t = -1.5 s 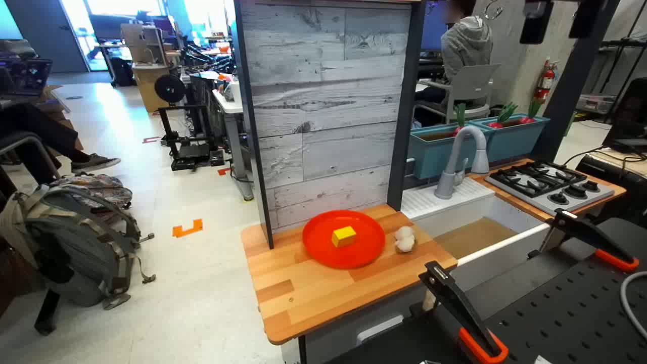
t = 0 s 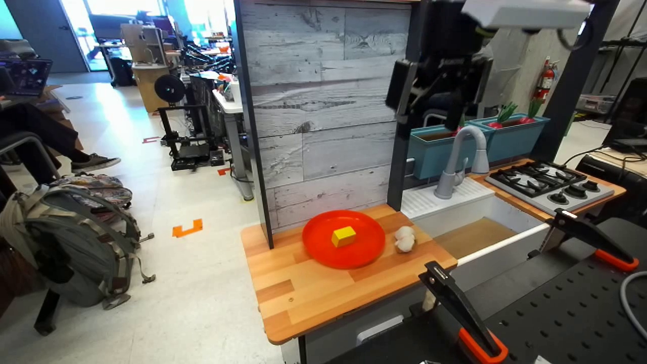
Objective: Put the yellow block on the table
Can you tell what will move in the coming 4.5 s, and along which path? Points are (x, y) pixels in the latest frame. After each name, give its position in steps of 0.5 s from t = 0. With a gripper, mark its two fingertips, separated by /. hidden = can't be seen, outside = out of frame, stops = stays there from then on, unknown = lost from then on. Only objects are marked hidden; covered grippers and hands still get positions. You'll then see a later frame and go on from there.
yellow block: (344, 237) (344, 237) (344, 237) (342, 237) (337, 238) (330, 242) (318, 266) (317, 280) stops
gripper: (449, 129)/(406, 138) (391, 189)/(354, 201) (365, 220)/(332, 234) (348, 233)/(326, 243) (342, 232)/(326, 239) (332, 238)/(316, 247) (319, 262)/(302, 275) (318, 275)/(302, 290) (318, 273)/(298, 291) (323, 265)/(290, 295)

